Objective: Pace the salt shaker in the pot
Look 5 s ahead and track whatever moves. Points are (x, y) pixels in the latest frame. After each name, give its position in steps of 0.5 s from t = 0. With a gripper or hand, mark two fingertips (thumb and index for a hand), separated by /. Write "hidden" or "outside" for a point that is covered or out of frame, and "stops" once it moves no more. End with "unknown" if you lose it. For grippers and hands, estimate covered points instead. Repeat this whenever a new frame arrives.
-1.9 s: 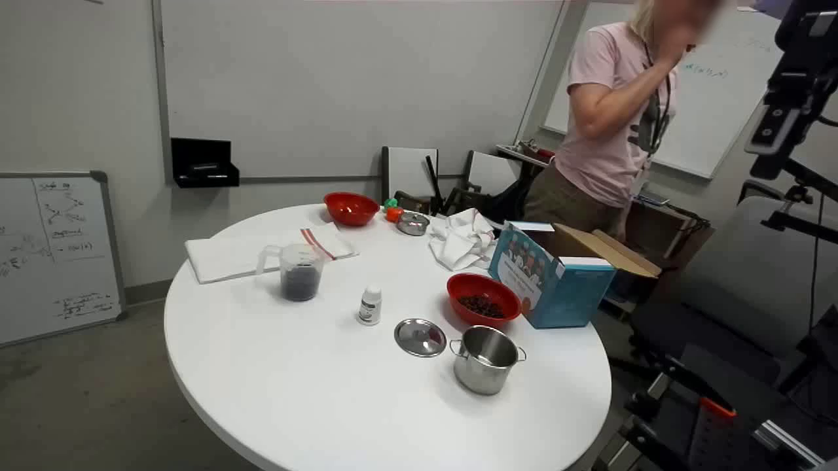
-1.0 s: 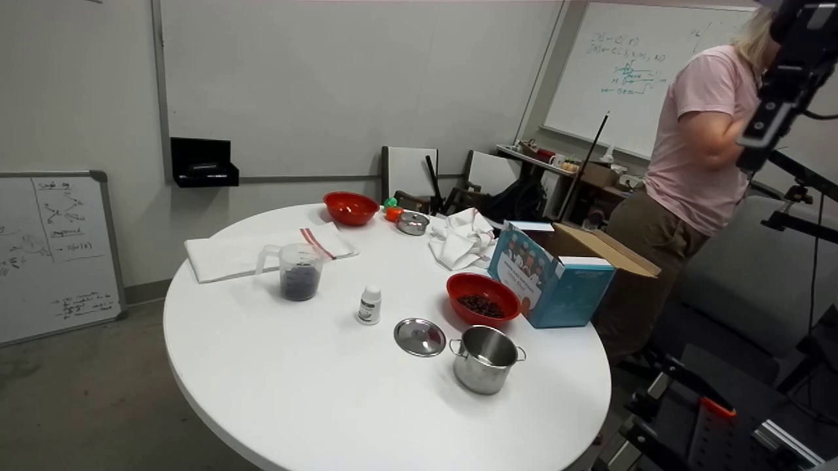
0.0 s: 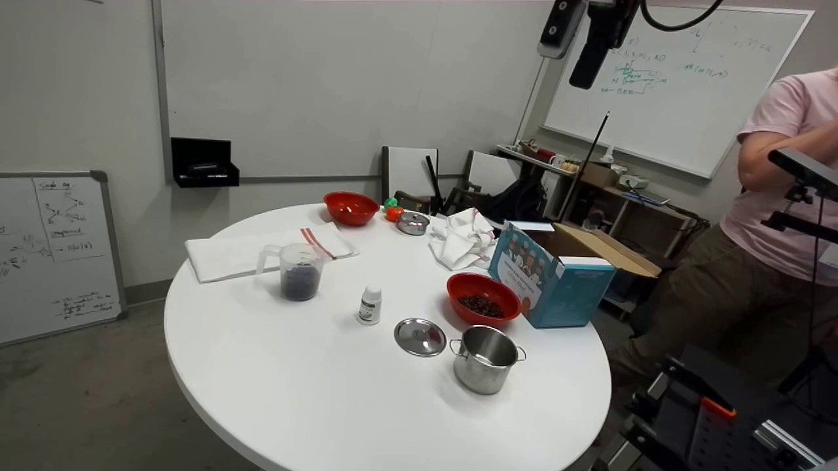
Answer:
human hand on the right: outside outside (813, 345)/(817, 357) (791, 336)/(797, 347) (777, 329)/(783, 340) (770, 324)/(776, 335) (767, 321)/(772, 332) (769, 322)/(774, 332) (795, 339)/(803, 349) outside outside
gripper: (576, 85)/(548, 57) (575, 84)/(547, 56) (538, 79)/(503, 58) (476, 112)/(436, 105) (438, 137)/(398, 132) (418, 174)/(380, 174) (405, 193)/(366, 195) (376, 204)/(327, 208) (361, 215)/(310, 217) (380, 238)/(335, 244) (389, 257)/(345, 263)

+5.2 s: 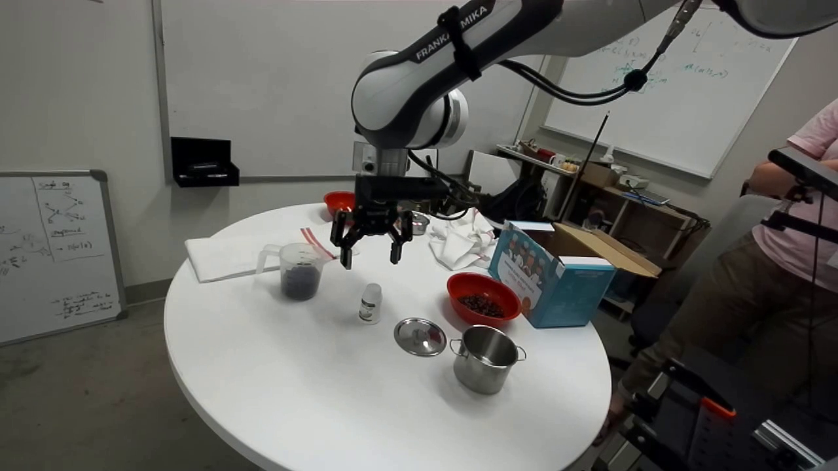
white salt shaker: (371, 305) (371, 305) (371, 305) (369, 306) (368, 297) (366, 271) (371, 258) (384, 251) (401, 242) (426, 256) (465, 268)
gripper: (392, 263)/(349, 269) (392, 281)/(348, 286) (392, 292)/(353, 296) (382, 296)/(363, 298) (380, 288)/(363, 289) (378, 262)/(360, 262) (382, 248)/(365, 247) (397, 242)/(379, 240) (414, 236)/(397, 231) (439, 248)/(422, 244) (479, 259)/(461, 253)

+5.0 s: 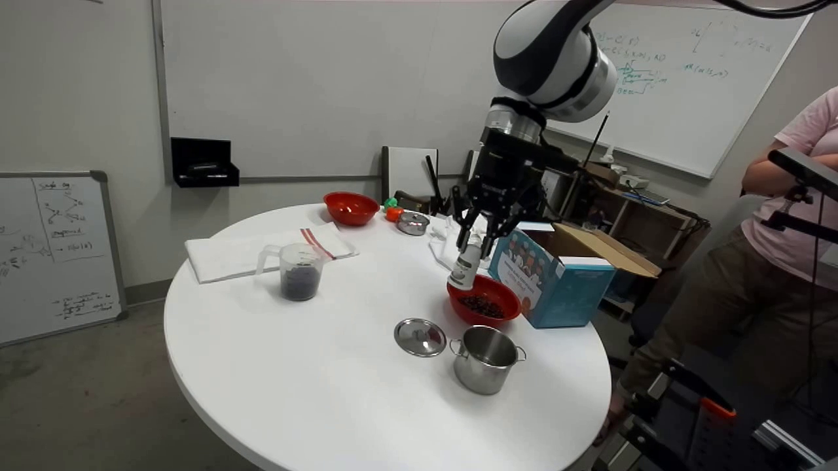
white salt shaker: (465, 268) (482, 273) (484, 289) (494, 324) (484, 332) (475, 337) (466, 336) (466, 332) (457, 330) (461, 310) (464, 307)
steel pot with handles: (486, 360) (486, 360) (486, 360) (486, 360) (486, 360) (483, 358) (473, 349) (462, 335) (459, 334) (461, 314) (464, 311)
gripper: (479, 259)/(461, 253) (498, 262)/(479, 258) (499, 279)/(480, 275) (509, 315)/(489, 313) (499, 321)/(480, 319) (488, 325)/(470, 323) (478, 326)/(460, 324) (483, 332)/(447, 327) (480, 331)/(443, 327) (484, 313)/(447, 307) (486, 302)/(448, 296)

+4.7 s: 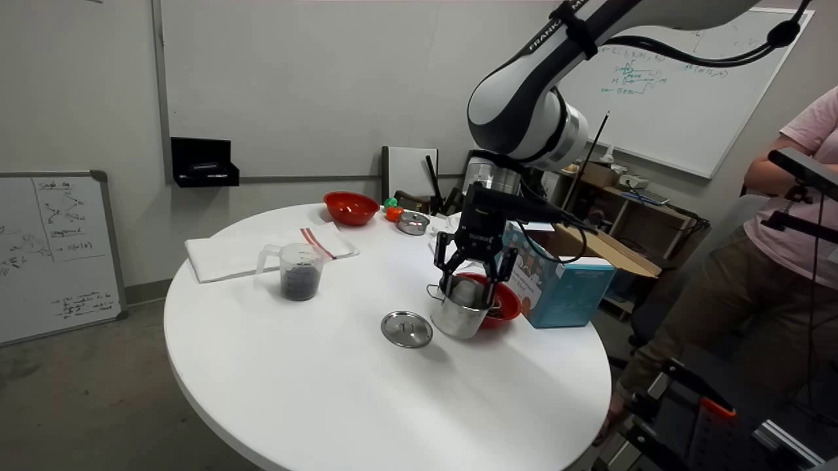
white salt shaker: (462, 304) (464, 308) (462, 326) (452, 334) (443, 327) stops
steel pot with handles: (462, 307) (464, 312) (463, 328) (455, 337) (444, 330) stops
round steel lid: (407, 330) (407, 330) (407, 330) (406, 330) (392, 331) (388, 335) (387, 338) stops
human hand on the left: outside (818, 110)/(804, 115) (700, 148)/(686, 149) (658, 264)/(645, 258) (656, 264)/(640, 255) (680, 293)/(664, 293) (689, 315)/(675, 319) (692, 325)/(680, 330) (694, 326)/(683, 331) (693, 324)/(682, 330) (688, 326)/(673, 328)
human hand on the right: outside (821, 115)/(800, 123) (697, 149)/(674, 154) (660, 202)/(649, 207) (659, 224)/(648, 229) (695, 223)/(683, 228) (713, 321)/(705, 329) (721, 355)/(714, 364) stops
gripper: (484, 305)/(447, 299) (488, 304)/(450, 299) (486, 323)/(448, 320) (477, 332)/(440, 329) (465, 325)/(429, 321) (454, 332)/(434, 330) (454, 330)/(431, 328) (457, 328)/(425, 325) (448, 324)/(432, 323) (467, 325)/(427, 321) (461, 325)/(439, 323)

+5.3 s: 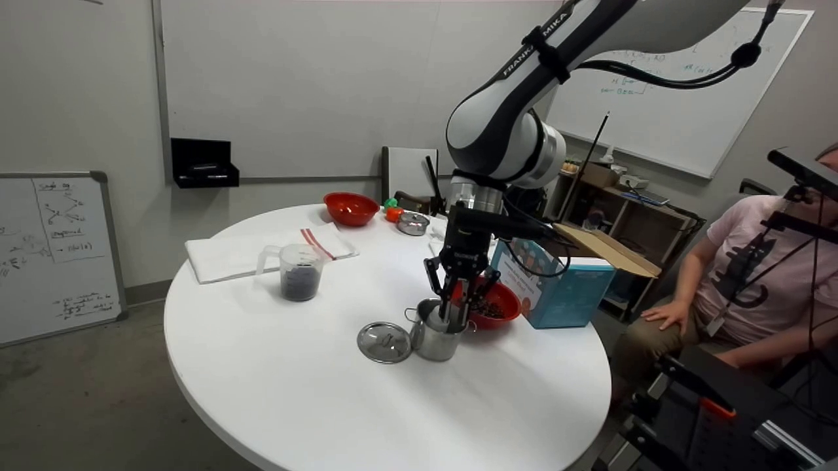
human hand on the left: (682, 331)/(660, 328) (682, 326)/(656, 328) (669, 273)/(654, 282) (667, 258)/(656, 267) (705, 281)/(694, 289) (721, 284)/(709, 291) (722, 282)/(711, 290) (718, 281)/(708, 289) (702, 278)/(691, 286) (662, 264)/(653, 271) (652, 257)/(642, 263)
human hand on the right: (719, 355)/(711, 364) (714, 344)/(712, 360) (754, 324)/(758, 337) (797, 330)/(801, 342) (829, 347)/(833, 358) outside outside outside outside outside outside
gripper: (460, 324)/(446, 323) (498, 310)/(458, 308) (531, 280)/(492, 287) (535, 265)/(506, 279) stops

